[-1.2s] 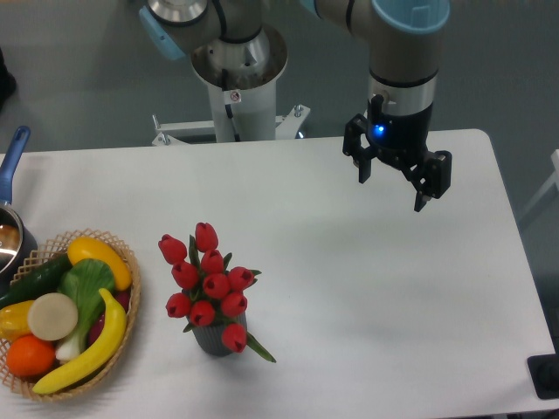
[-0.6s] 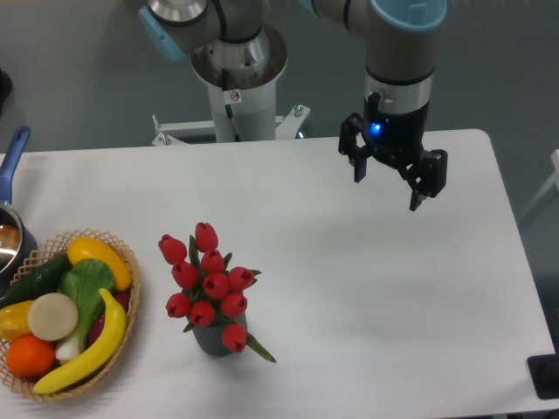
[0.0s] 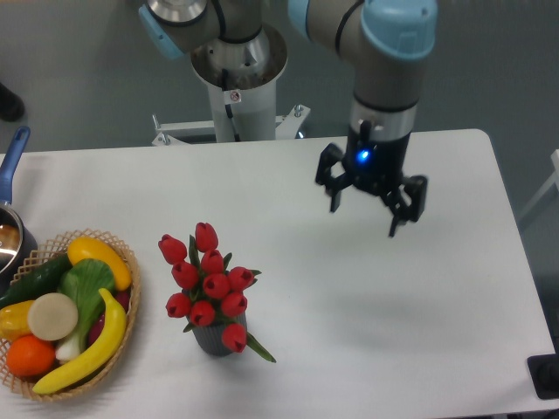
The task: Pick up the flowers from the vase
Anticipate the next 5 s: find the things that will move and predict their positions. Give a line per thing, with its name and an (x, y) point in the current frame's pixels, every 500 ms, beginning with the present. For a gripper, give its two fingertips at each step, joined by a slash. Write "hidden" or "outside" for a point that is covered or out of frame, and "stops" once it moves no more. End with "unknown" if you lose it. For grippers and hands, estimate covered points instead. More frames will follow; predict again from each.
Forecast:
gripper: (396, 229)/(340, 208) (326, 263)/(279, 237) (289, 256)/(244, 222) (265, 264)/(225, 226) (256, 278)/(218, 237) (262, 290)/(224, 249) (245, 301)/(208, 258) (234, 308)/(199, 264) (219, 311)/(193, 276) (212, 307)/(195, 284) (209, 303)/(194, 283)

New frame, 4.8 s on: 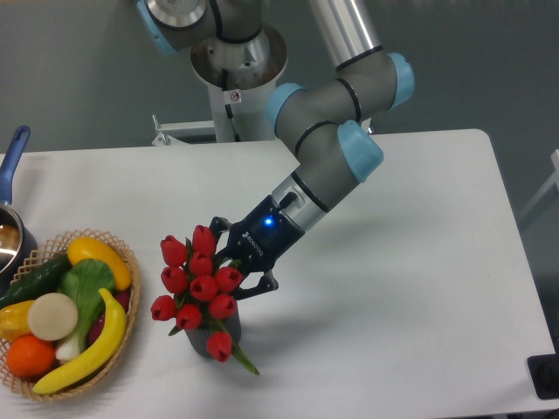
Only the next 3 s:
red tulip bouquet: (201, 292) (199, 278) (196, 256) (196, 233) (229, 212) (332, 196) (405, 188)
gripper: (209, 304)/(194, 284) (205, 293)/(189, 273) (199, 274)/(180, 253) (200, 260)/(178, 238) (212, 248)/(186, 225) (326, 233)/(295, 215) (390, 225)/(358, 210)

